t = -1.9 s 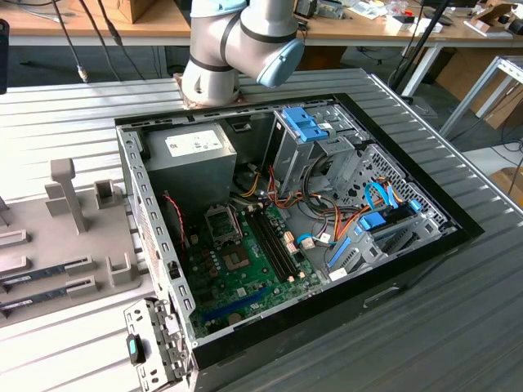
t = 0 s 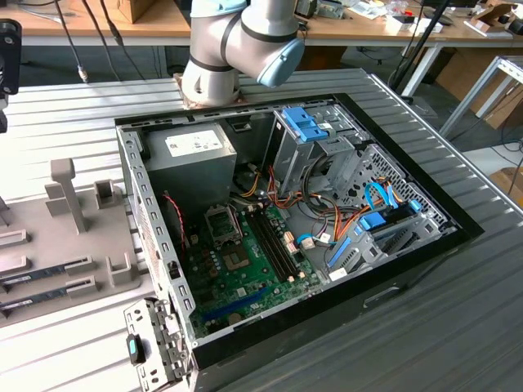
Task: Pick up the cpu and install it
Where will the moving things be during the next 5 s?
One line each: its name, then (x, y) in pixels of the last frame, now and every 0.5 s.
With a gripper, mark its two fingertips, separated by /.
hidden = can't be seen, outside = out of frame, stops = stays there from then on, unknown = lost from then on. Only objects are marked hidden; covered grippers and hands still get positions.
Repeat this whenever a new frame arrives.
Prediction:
gripper: outside (2, 127)/outside (5, 126)/outside (8, 126)/outside (11, 126)/outside (13, 126)/outside (16, 126)/outside (18, 126)/outside (20, 126)/outside (22, 126)/outside (24, 126)/outside

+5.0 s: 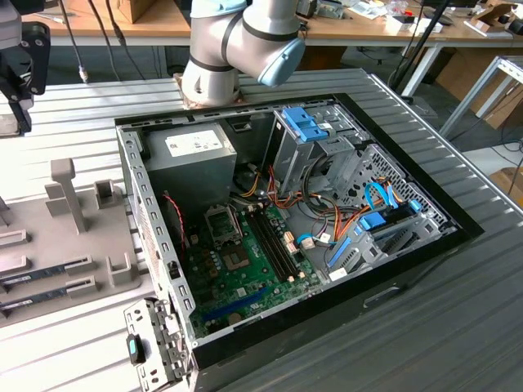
silver square CPU chip: (7, 125) (8, 125) (10, 125) (11, 125) (12, 125) (14, 125) (18, 125) (21, 125) (25, 125) (29, 125) (33, 125)
gripper: (24, 126)/outside (27, 126)/outside (29, 126)/outside (31, 126)/outside (34, 126)/outside (36, 126)/outside (40, 126)/outside (43, 126)/(1, 130) (47, 126)/(5, 130) (51, 126)/(10, 130) (55, 125)/(14, 130)

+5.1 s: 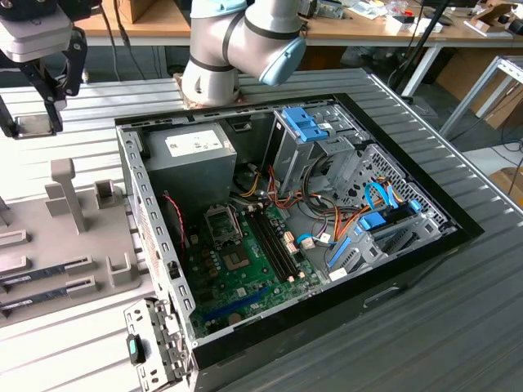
silver square CPU chip: (34, 125) (38, 125) (43, 125) (48, 125) (53, 126) (58, 126) (65, 126) (69, 126) (74, 126) (78, 126) (83, 126)
gripper: (56, 125)/(15, 130) (60, 125)/(19, 130) (64, 125)/(24, 130) (69, 125)/(29, 130) (73, 126)/(34, 130) (78, 126)/(39, 130) (84, 126)/(46, 130) (90, 126)/(52, 130) (93, 126)/(56, 130) (98, 126)/(61, 130) (103, 126)/(67, 130)

